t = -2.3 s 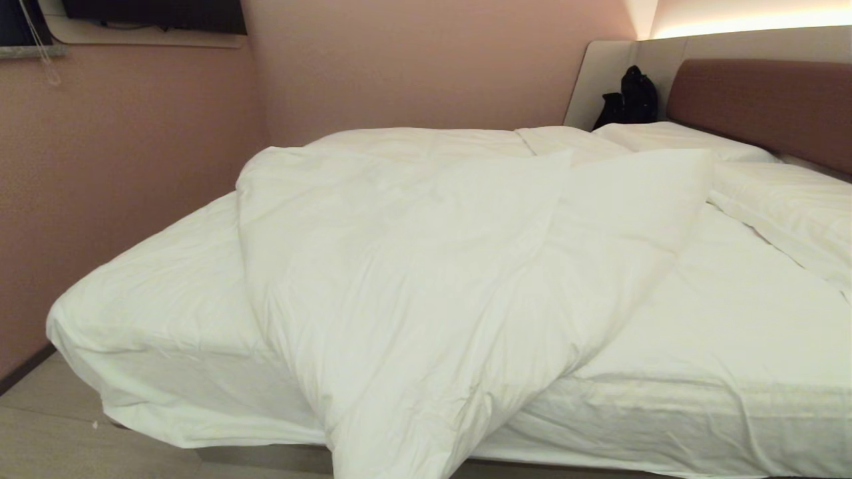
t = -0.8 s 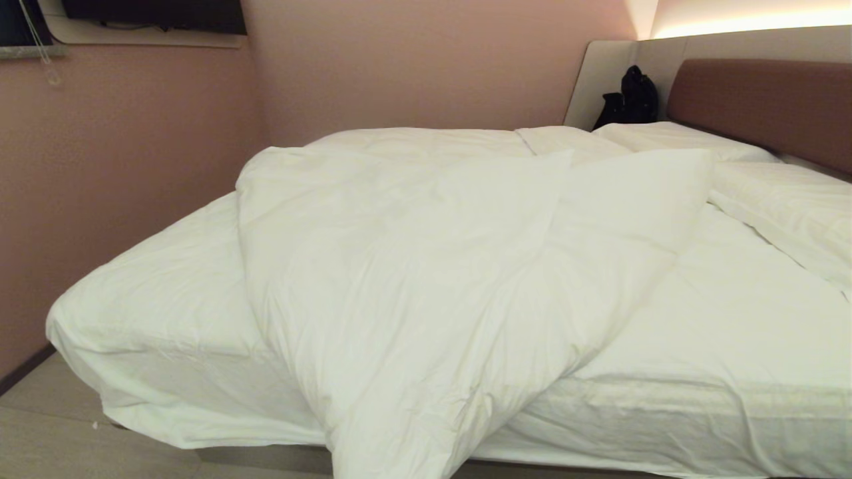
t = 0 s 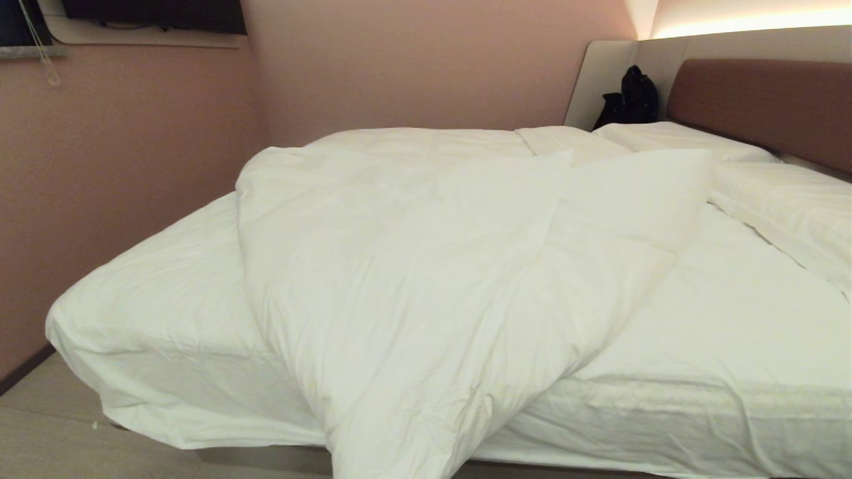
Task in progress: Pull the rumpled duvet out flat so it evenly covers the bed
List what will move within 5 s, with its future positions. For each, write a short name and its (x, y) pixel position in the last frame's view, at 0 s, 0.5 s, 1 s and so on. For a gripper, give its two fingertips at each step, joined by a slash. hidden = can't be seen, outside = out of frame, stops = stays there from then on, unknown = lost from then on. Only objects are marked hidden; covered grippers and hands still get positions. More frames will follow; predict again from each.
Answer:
left gripper: outside outside outside (154, 233)/(77, 243) (259, 222)/(191, 226) (365, 210)/(304, 209) (446, 214)/(388, 205) (498, 240)/(435, 222) (554, 264)/(485, 239) (571, 281)/(502, 255) (570, 291)/(503, 261)

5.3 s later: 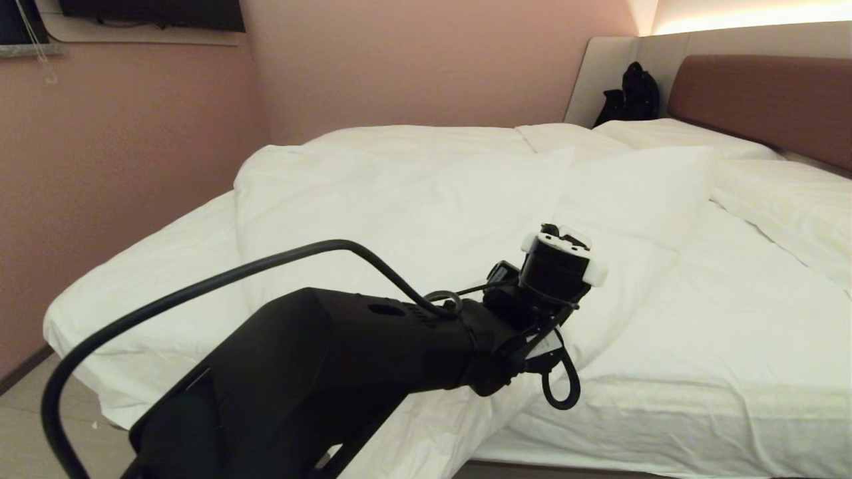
left gripper: (564, 297)/(499, 265) (550, 300)/(488, 265) (540, 299)/(478, 263) (530, 299)/(469, 263) (505, 288)/(447, 255) (492, 275)/(433, 242) (488, 277)/(429, 244) (477, 273)/(438, 252) (459, 263)/(451, 258) (450, 255)/(442, 250) (423, 247)/(415, 242)

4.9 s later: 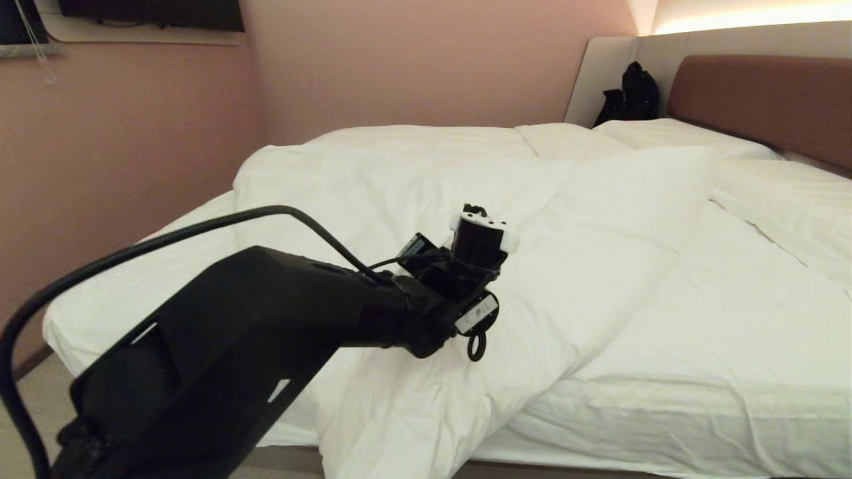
white duvet: (439, 261) (434, 264) (427, 268) (421, 272) (414, 276) (407, 280) stops
left gripper: (434, 251)/(426, 246) (387, 249)/(379, 244) (330, 273)/(321, 268) (269, 299)/(260, 293) (199, 329)/(189, 323) (157, 363)/(148, 358) (152, 381)/(142, 376) (189, 401)/(142, 376) (250, 394)/(175, 358) (307, 363)/(234, 335) (325, 302)/(270, 284)

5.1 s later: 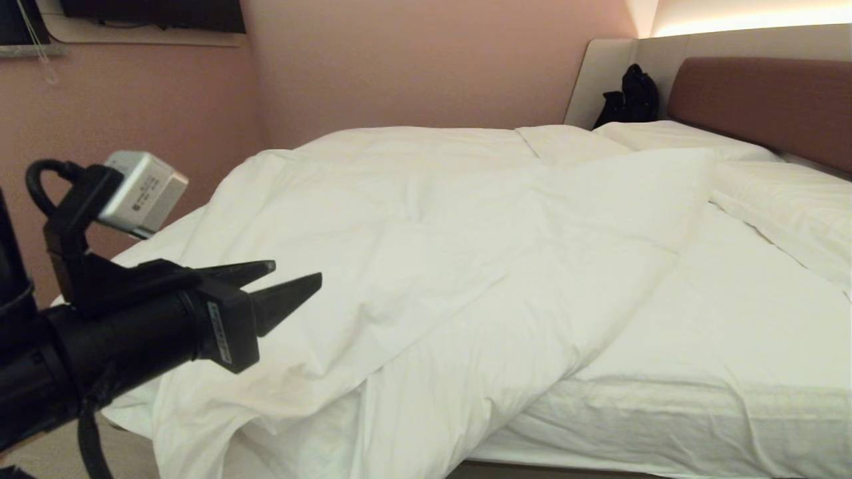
left gripper: (321, 278)/(274, 265) (354, 235)/(300, 233) (409, 235)/(357, 223) (439, 241)/(390, 220) (449, 243)/(400, 221) (458, 244)/(408, 220) (467, 257)/(417, 230) (465, 273)/(418, 243) (456, 281)/(413, 251) (451, 290)/(414, 262) (449, 297)/(417, 273)

